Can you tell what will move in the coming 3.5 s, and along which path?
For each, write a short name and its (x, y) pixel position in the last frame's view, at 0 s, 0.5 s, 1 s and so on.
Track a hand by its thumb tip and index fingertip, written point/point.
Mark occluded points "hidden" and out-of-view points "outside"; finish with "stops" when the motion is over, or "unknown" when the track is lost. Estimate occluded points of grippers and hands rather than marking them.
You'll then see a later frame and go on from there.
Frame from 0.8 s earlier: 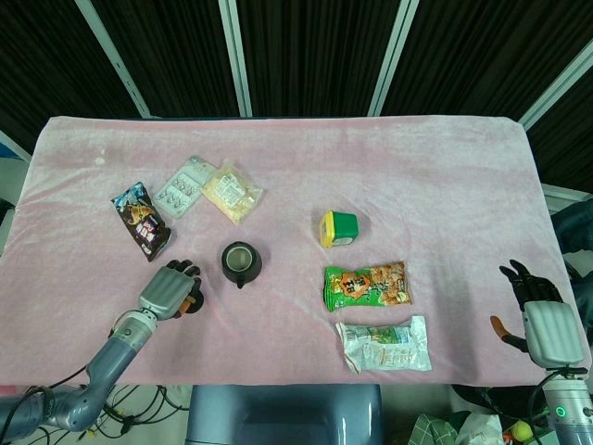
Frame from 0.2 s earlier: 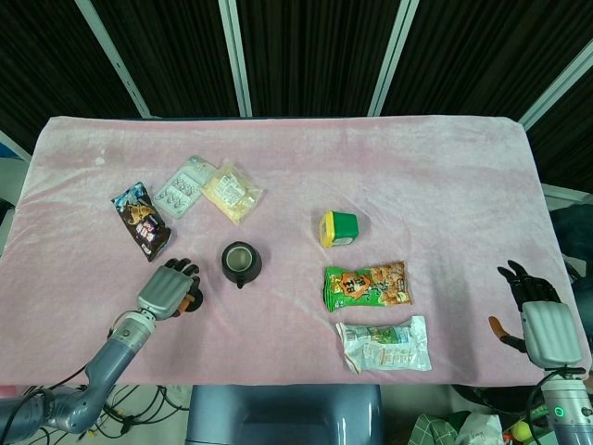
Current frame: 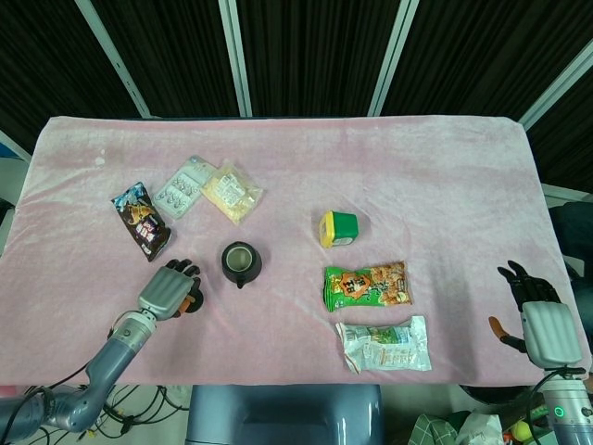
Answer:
black teapot lid: (191, 299) (192, 298) (207, 264) (237, 257) stops
left robot hand: (190, 299)/(196, 284) (191, 297)/(196, 282) (206, 263)/(210, 249) (234, 256)/(241, 242) (235, 258)/(241, 244) (236, 259)/(243, 244) (235, 258)/(255, 220) (203, 251)/(218, 213)

